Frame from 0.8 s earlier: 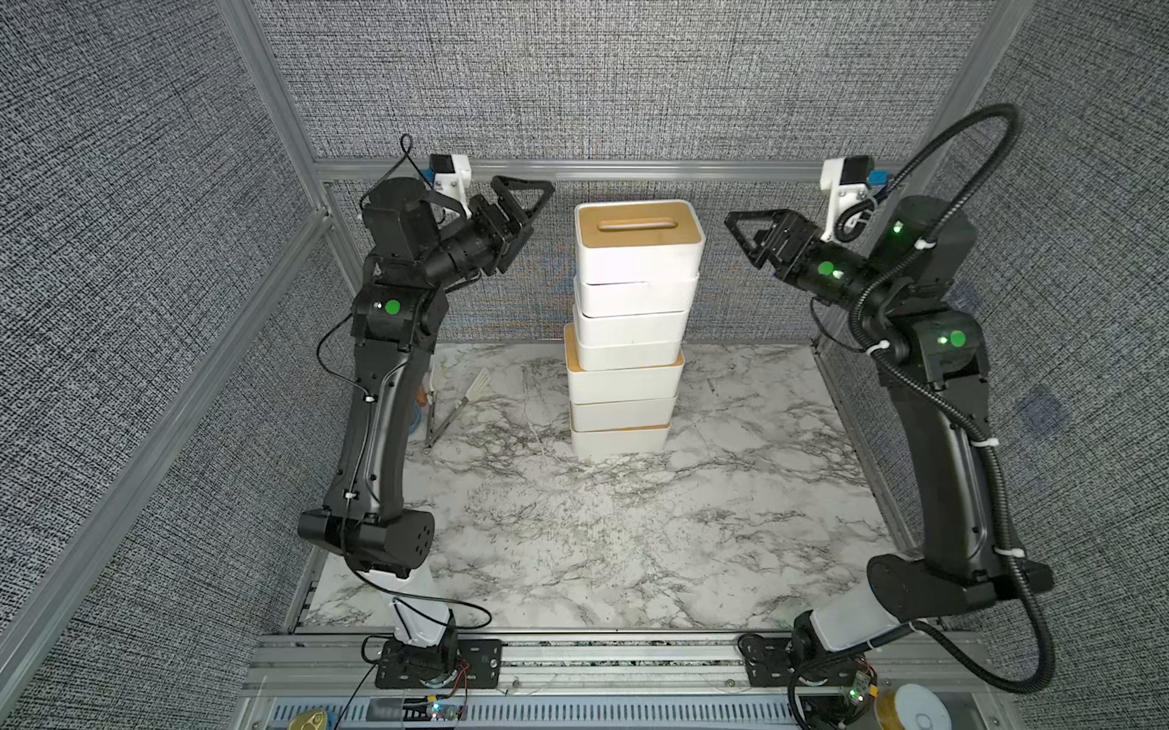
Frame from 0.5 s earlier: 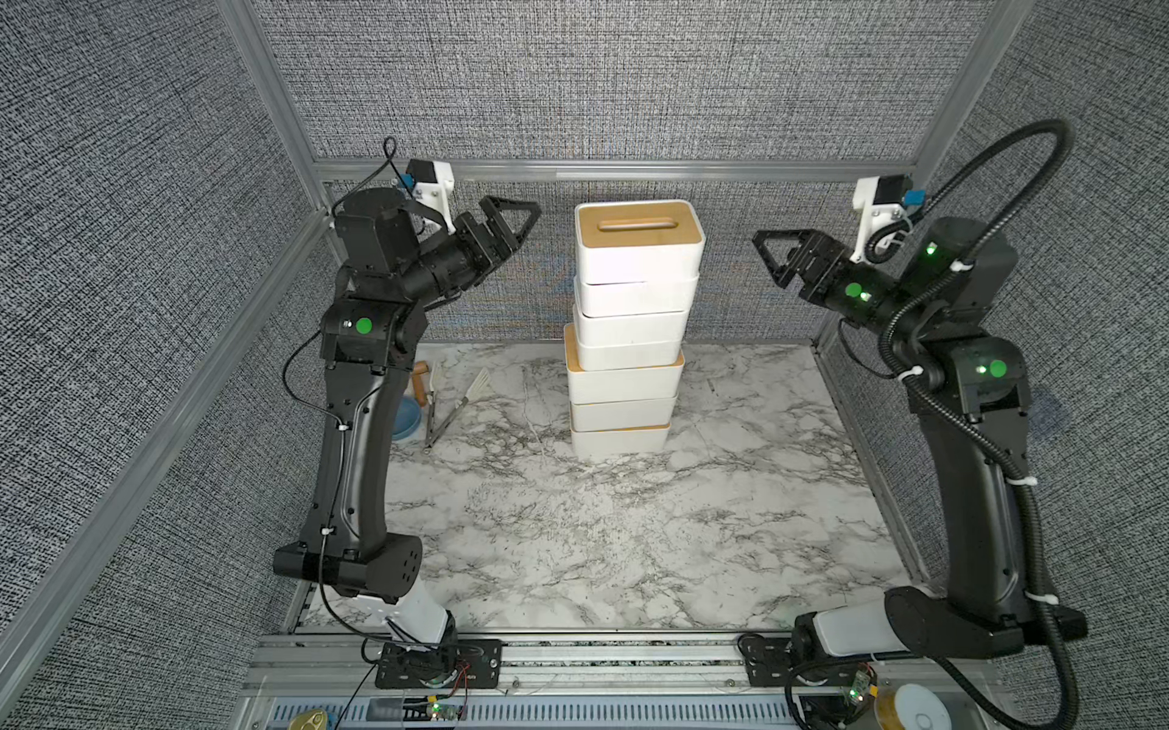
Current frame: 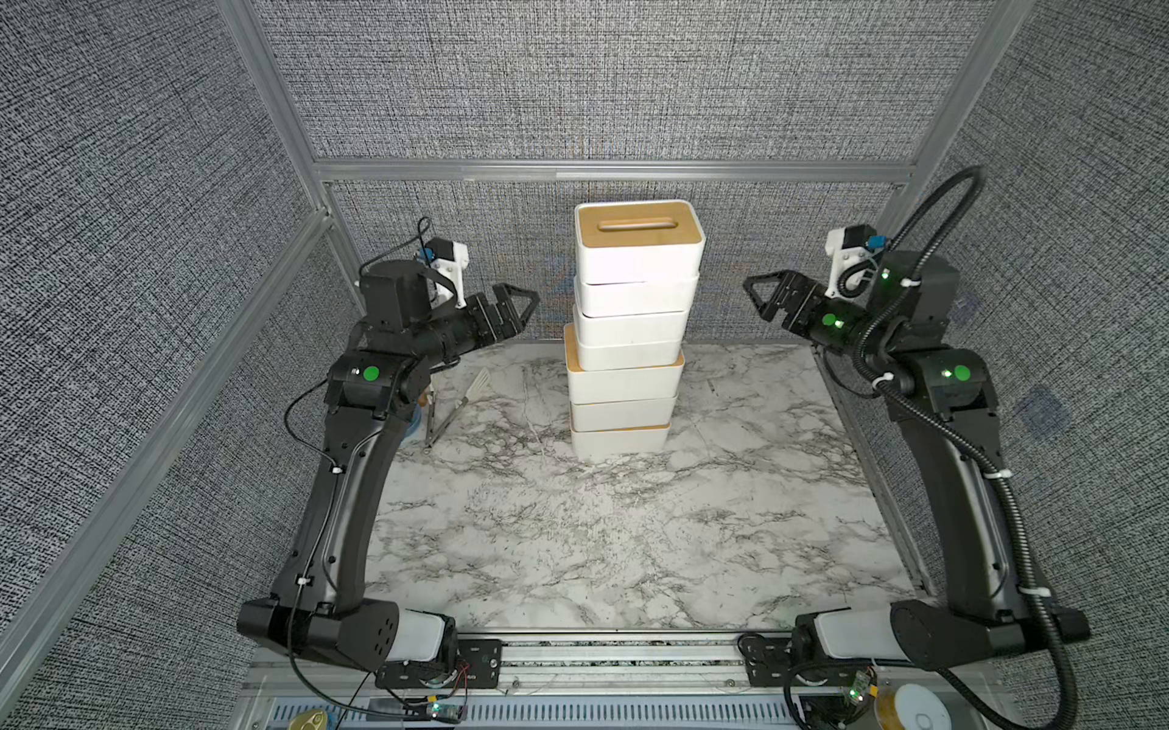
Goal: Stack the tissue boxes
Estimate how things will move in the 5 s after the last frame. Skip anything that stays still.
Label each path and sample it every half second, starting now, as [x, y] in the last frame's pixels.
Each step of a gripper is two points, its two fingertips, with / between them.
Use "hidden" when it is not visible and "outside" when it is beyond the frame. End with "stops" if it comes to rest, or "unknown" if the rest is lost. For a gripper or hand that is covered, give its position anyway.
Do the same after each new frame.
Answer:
robot's left gripper: [497, 313]/[536, 297] [486, 349]/[529, 337] [438, 410]/[489, 401] [419, 436]/[466, 422] [412, 425]/[460, 412] [409, 449]/[456, 437] [409, 449]/[457, 438] stops
robot's right gripper: [747, 281]/[785, 299] [727, 309]/[761, 326] [765, 371]/[812, 385] [772, 416]/[820, 432] [781, 435]/[828, 454] [778, 440]/[824, 458] [786, 446]/[834, 465] [772, 440]/[819, 454] [753, 435]/[798, 440] stops

